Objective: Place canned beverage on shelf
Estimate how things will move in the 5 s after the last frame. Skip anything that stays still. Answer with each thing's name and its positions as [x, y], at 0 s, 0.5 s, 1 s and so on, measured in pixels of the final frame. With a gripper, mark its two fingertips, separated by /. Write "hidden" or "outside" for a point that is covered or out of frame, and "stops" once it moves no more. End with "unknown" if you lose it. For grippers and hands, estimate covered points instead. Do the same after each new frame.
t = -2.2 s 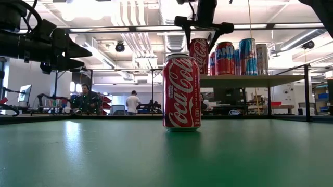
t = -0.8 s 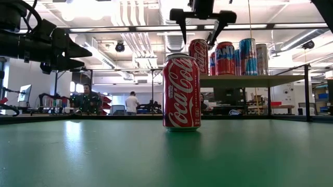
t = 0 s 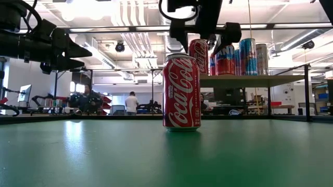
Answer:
red Coca-Cola can: [198, 57] [198, 57] [198, 58] [197, 58] [197, 59] [195, 60] [194, 62] stops
robot's right gripper: [188, 54]/[213, 56] [187, 53]/[212, 55] [185, 60]/[208, 60] [190, 64]/[208, 65] [191, 62]/[208, 62] [189, 68]/[205, 68] [187, 69]/[202, 69] [189, 70]/[204, 69] [189, 70]/[204, 70] [188, 70]/[204, 70] [185, 64]/[204, 63]

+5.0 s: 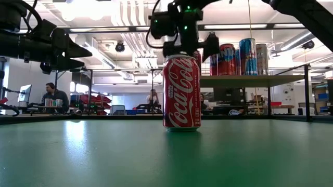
robot's right gripper: [185, 64]/[204, 63] [186, 60]/[207, 59] [200, 39]/[224, 41] [225, 24]/[247, 27] [218, 31]/[238, 30] [216, 43]/[236, 43] [218, 45]/[237, 44] [222, 43]/[242, 42] [223, 34]/[243, 34] [214, 43]/[233, 42] [215, 47]/[234, 44]

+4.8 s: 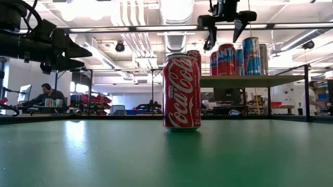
robot's right gripper: [214, 45]/[233, 43] [215, 51]/[234, 48] [215, 55]/[234, 51] [216, 55]/[235, 52] [216, 57]/[235, 54] [217, 57]/[234, 55] [216, 54]/[233, 53] [217, 53]/[236, 51] [215, 38]/[236, 38] [204, 18]/[227, 27] [177, 35]/[208, 45]

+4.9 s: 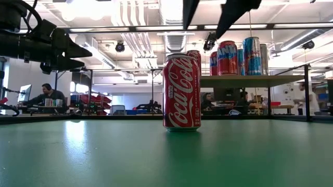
red Coca-Cola can: [182, 94] [182, 94] [182, 94] [183, 93] [184, 92] [215, 35] [211, 26] [199, 43] [195, 53] [195, 55] [196, 56]
robot's right gripper: [183, 30]/[213, 40] [154, 44]/[190, 55] [161, 62]/[197, 70] [157, 74]/[194, 84] [161, 84]/[192, 92] [190, 33]/[218, 41] [196, 23]/[217, 28] [187, 43]/[205, 46] [184, 53]/[201, 55] [184, 55]/[201, 57] [185, 56]/[203, 57]

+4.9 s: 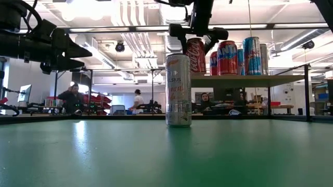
slim silver Celsius can: [178, 90] [178, 90] [178, 90] [178, 90] [178, 90] [178, 90] [178, 90] [178, 90] [178, 90] [178, 90] [188, 81]
robot's right gripper: [185, 56]/[202, 57] [185, 56]/[203, 57] [185, 57]/[203, 58] [184, 57]/[204, 58] [185, 53]/[207, 55] [189, 42]/[216, 46] [175, 30]/[207, 38] [167, 60]/[206, 68] [166, 89]/[205, 98] [165, 96]/[200, 104] [170, 102]/[196, 106]

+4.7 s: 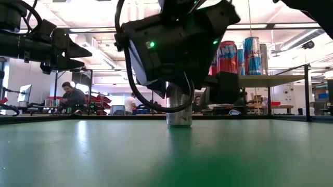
slim silver Celsius can: [178, 90] [194, 74] [210, 59] [253, 44] [276, 42] [286, 55] [279, 76] [271, 76] [282, 81] [292, 88] [296, 106]
robot's right gripper: [166, 98]/[198, 105] [175, 102]/[195, 105] [196, 67]/[217, 71] [242, 47]/[264, 50] [265, 48]/[288, 52] [276, 57]/[300, 59] [266, 70]/[291, 71] [253, 72]/[279, 73] [257, 85]/[287, 83] [271, 89]/[310, 88] [277, 122]/[321, 120]

